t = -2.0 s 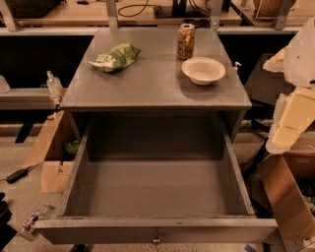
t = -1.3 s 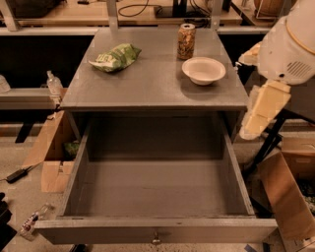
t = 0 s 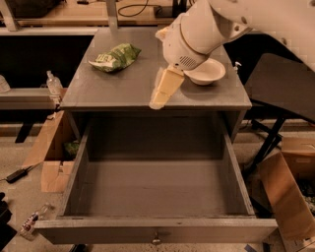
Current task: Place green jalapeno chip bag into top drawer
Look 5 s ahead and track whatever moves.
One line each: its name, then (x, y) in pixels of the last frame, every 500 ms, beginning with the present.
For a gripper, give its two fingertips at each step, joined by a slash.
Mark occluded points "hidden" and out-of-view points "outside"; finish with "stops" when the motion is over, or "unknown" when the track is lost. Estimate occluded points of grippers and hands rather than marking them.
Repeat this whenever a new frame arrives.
green jalapeno chip bag: (116, 58) (116, 58) (116, 58) (116, 58) (116, 58) (116, 58) (115, 57) (114, 55) (113, 54) stops
white gripper with yellow fingers: (155, 106)/(157, 34) (143, 94)/(147, 33) (127, 85)/(133, 35) (123, 69)/(136, 22) (117, 66)/(132, 21) (109, 70)/(124, 27) (101, 72)/(118, 30) (99, 68)/(112, 39) (98, 60)/(103, 49) (97, 57)/(100, 51) (97, 55)/(100, 50)

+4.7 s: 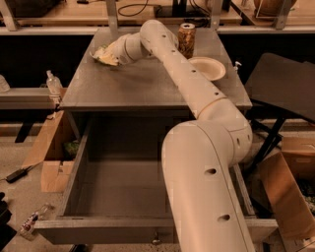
green jalapeno chip bag: (113, 53) (113, 52) (118, 43) (126, 31) (151, 7) (165, 8) (169, 16) (164, 30) (171, 71) (180, 119) (178, 152)
white gripper with yellow fingers: (97, 57)/(100, 51) (96, 55)/(99, 49) (107, 36)/(110, 32) (123, 9)/(126, 8) outside outside outside (171, 0)/(175, 0) (173, 39)/(178, 37) (178, 94)/(183, 89) (180, 128)/(184, 125)

